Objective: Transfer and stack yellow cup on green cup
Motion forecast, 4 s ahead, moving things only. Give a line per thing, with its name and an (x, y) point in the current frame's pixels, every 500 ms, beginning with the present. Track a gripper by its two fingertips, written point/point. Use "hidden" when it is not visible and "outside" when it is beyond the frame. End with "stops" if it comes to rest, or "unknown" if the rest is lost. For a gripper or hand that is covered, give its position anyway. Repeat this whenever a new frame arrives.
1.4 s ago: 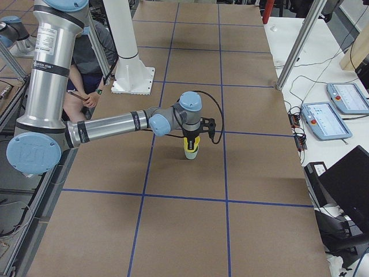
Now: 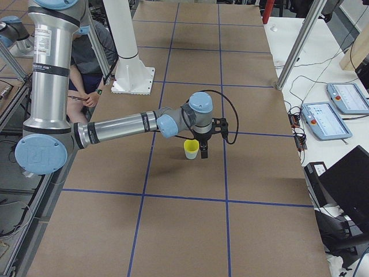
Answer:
robot's right gripper: (202, 141)/(204, 157) (198, 161)/(202, 180) (193, 170)/(196, 190) (193, 171)/(195, 191) stops

